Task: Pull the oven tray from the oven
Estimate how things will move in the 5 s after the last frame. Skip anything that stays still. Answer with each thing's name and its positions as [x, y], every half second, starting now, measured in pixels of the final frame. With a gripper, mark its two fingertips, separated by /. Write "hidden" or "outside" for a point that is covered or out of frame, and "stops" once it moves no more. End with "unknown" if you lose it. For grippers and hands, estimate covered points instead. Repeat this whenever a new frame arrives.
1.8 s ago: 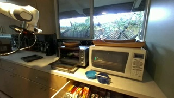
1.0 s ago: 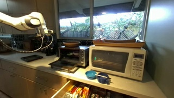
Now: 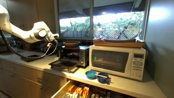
gripper: [63, 53]/[57, 53] [65, 52]/[60, 52] [69, 53]/[63, 52] [69, 56]/[63, 55] [71, 55]/[66, 54] [71, 56]/[66, 55] [71, 55]/[66, 54] [72, 55]/[67, 54] [72, 55]/[67, 55] [72, 56]/[67, 56] [71, 58]/[65, 57]

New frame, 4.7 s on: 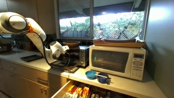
dark oven tray: [72, 56] [72, 56] [72, 56] [72, 56] [72, 56] [72, 56] [72, 56] [71, 57] [69, 57] [68, 59] [67, 59]
pink bowl: [76, 54] [76, 54] [76, 54] [76, 54] [76, 54] [76, 54] [76, 54] [75, 54] [73, 55] [71, 56] [70, 57]
gripper: [72, 58]/[67, 57] [70, 56]/[65, 55] [71, 54]/[65, 54] [71, 55]/[65, 55] [71, 54]/[66, 55] [71, 55]/[66, 55] [71, 55]/[66, 55] [69, 56]/[64, 56] [67, 58]/[62, 57] [65, 59]/[60, 59] [65, 59]/[60, 58]

